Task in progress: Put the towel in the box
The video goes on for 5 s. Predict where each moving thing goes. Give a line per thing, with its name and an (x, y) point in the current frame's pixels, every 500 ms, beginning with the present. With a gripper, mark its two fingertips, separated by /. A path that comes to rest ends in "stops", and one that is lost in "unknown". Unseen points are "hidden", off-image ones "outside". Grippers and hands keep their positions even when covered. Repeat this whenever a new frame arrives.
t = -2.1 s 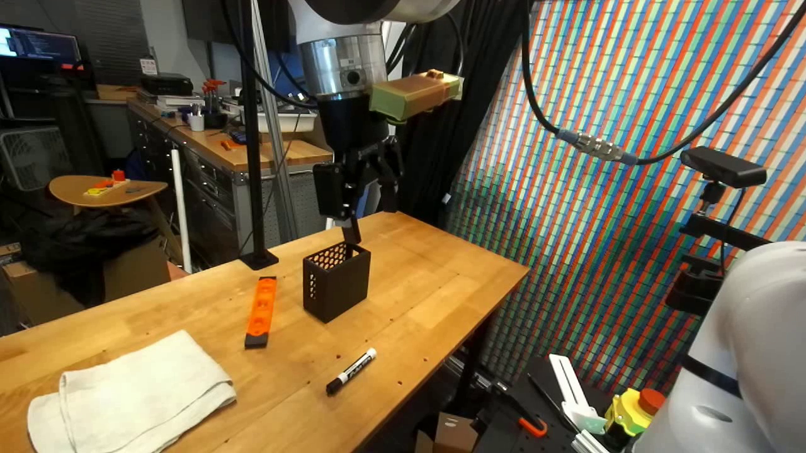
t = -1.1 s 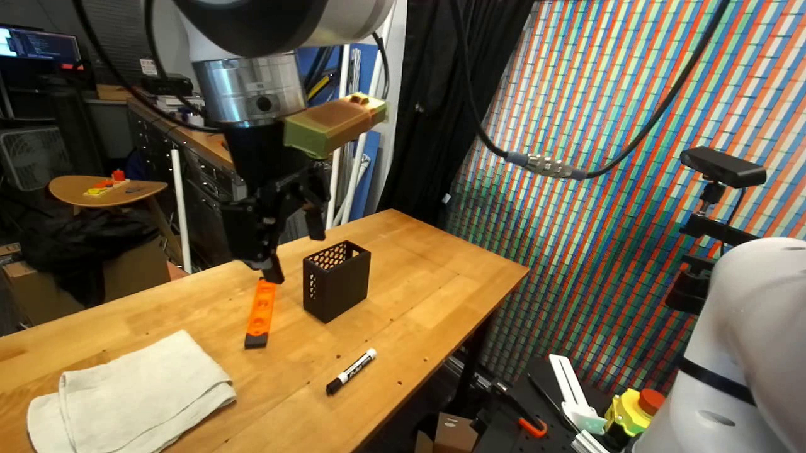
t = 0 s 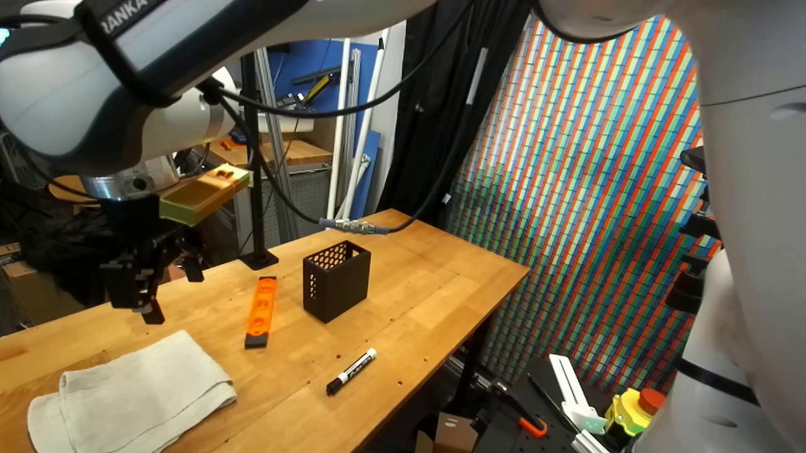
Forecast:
white towel: (132, 396) (133, 396) (133, 396) (135, 397) (136, 399) (162, 383) (231, 298) (279, 270) (323, 252) (328, 261) (327, 274)
gripper: (197, 280)/(161, 318) (165, 312)/(132, 354) (153, 339)/(125, 381) (161, 357)/(138, 396) (152, 375)/(143, 392) (163, 350)/(159, 356) (224, 269)/(221, 274) (297, 220)/(294, 224) (329, 216)/(325, 219) (329, 245)/(325, 248) (339, 261)/(335, 265)

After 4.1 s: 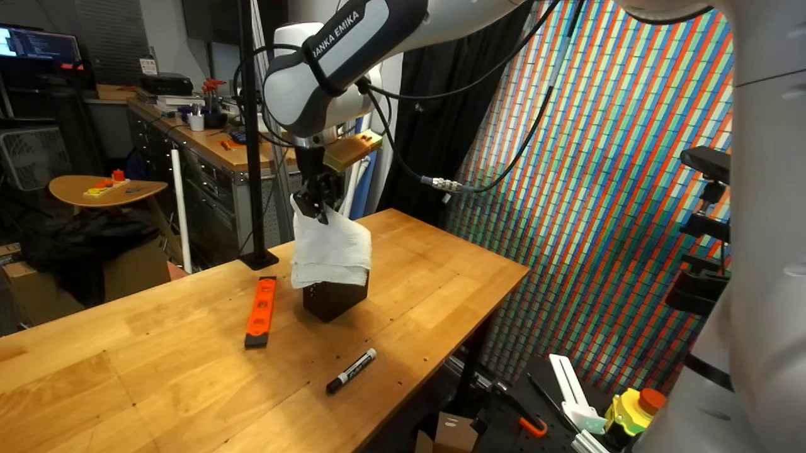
white towel: (329, 249) (328, 263) (327, 275) (325, 279) (323, 282) stops
black perforated box: (336, 281) (336, 281) (336, 281) (333, 286) (330, 292) (329, 294) stops
gripper: (329, 220)/(325, 223) (330, 248)/(326, 252) (340, 264)/(336, 267) (341, 276)/(337, 280) (338, 272)/(327, 282) (334, 243)/(308, 264) (329, 259)/(317, 269) (316, 257)/(315, 258) (312, 254)/(312, 254) (324, 264)/(324, 265) (331, 299)/(331, 299)

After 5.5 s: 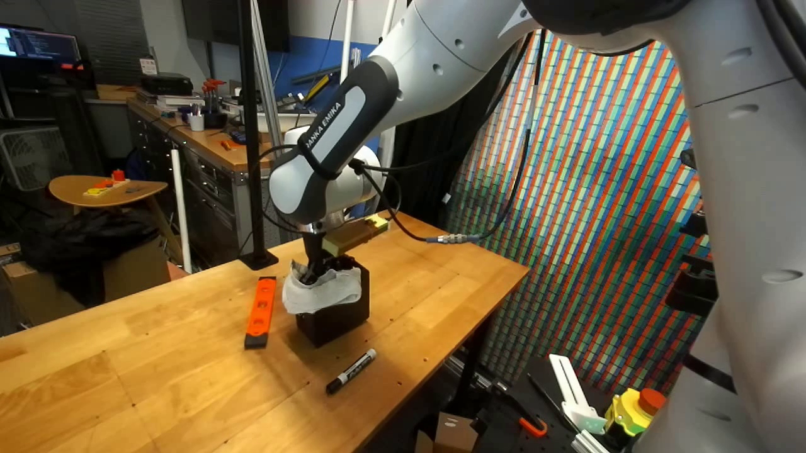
gripper: (336, 305)/(335, 306) (340, 310)/(339, 310) (317, 279)/(317, 280) (297, 275)/(296, 275) (309, 292)/(308, 293) (332, 301)/(332, 302) (347, 297)/(347, 297) (352, 309)/(352, 310) (348, 289)/(352, 310) (345, 281)/(353, 320) (348, 282)/(354, 320)

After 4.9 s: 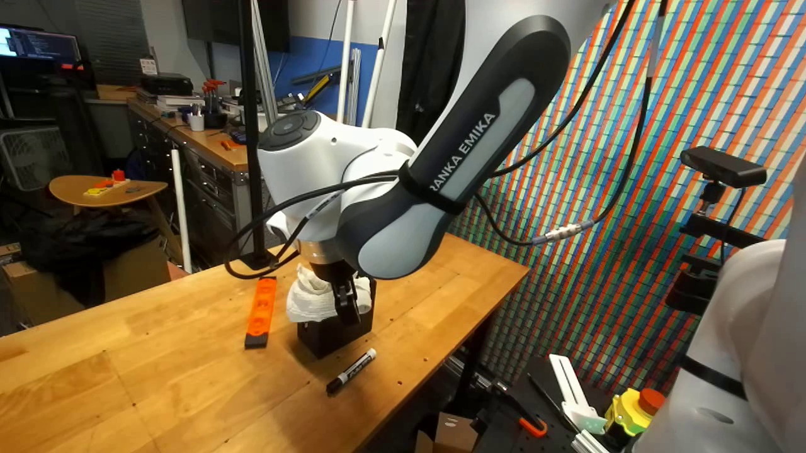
white towel: (327, 293) (327, 293) (327, 292) (327, 290) (324, 287) (321, 283) (319, 285) (317, 292) (315, 295) stops
gripper: (347, 283)/(354, 320) (351, 282)/(356, 321) (352, 287)/(354, 306) (352, 292)/(352, 297) (353, 280)/(354, 286) (344, 267)/(345, 273) (336, 277)/(337, 282) (334, 300)/(333, 305) (324, 305)/(321, 310) (320, 306)/(316, 310) (320, 308)/(315, 314)

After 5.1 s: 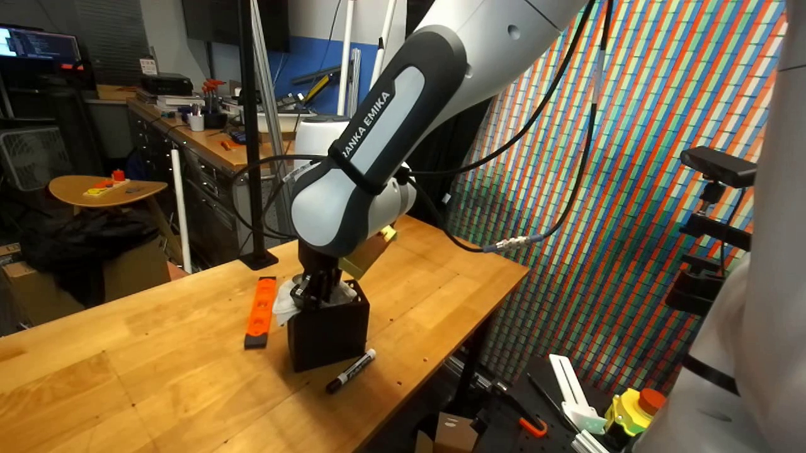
white towel: (311, 298) (293, 321) (292, 322) (292, 321) (292, 322) (292, 327) (292, 333) (289, 335) (280, 328) (271, 321) (266, 314)
black perforated box: (327, 326) (313, 346) (312, 347) (312, 347) (313, 348) (314, 352) (315, 356) (313, 356) (302, 348) (292, 341) (286, 332)
black and white marker: (351, 371) (351, 371) (351, 371) (351, 371) (352, 372) (356, 375) (360, 378) (364, 381) (367, 383) stops
gripper: (323, 308)/(314, 319) (326, 305)/(303, 335) (314, 290)/(299, 312) (300, 282)/(300, 283) (306, 287)/(305, 288) (319, 302)/(318, 303) (316, 340)/(315, 341) (326, 362)/(325, 363) (324, 363)/(322, 364) (304, 346)/(303, 347) (301, 323)/(300, 324)

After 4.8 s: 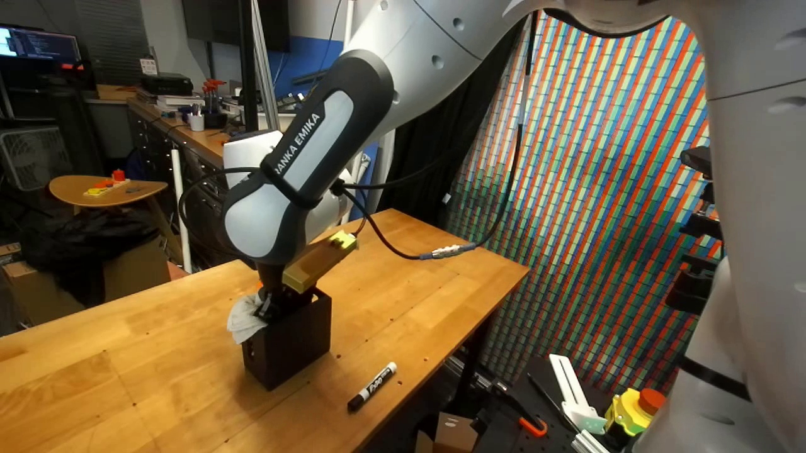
white towel: (266, 317) (266, 309) (268, 304) (268, 302) (268, 302) (268, 302) (268, 302) (269, 301) (275, 297) (280, 295) (285, 292)
black perforated box: (286, 336) (286, 327) (286, 326) (286, 326) (286, 326) (286, 326) (286, 326) (286, 326) (288, 325) (294, 322) (300, 320)
gripper: (299, 331)/(298, 332) (300, 316)/(298, 318) (286, 281)/(277, 292) (247, 261)/(238, 278) (208, 284)/(204, 313) (204, 295)/(211, 337) (209, 294)/(220, 339) (230, 289)/(240, 330) (244, 289)/(253, 325) (249, 300)/(254, 317) (252, 303)/(253, 307)

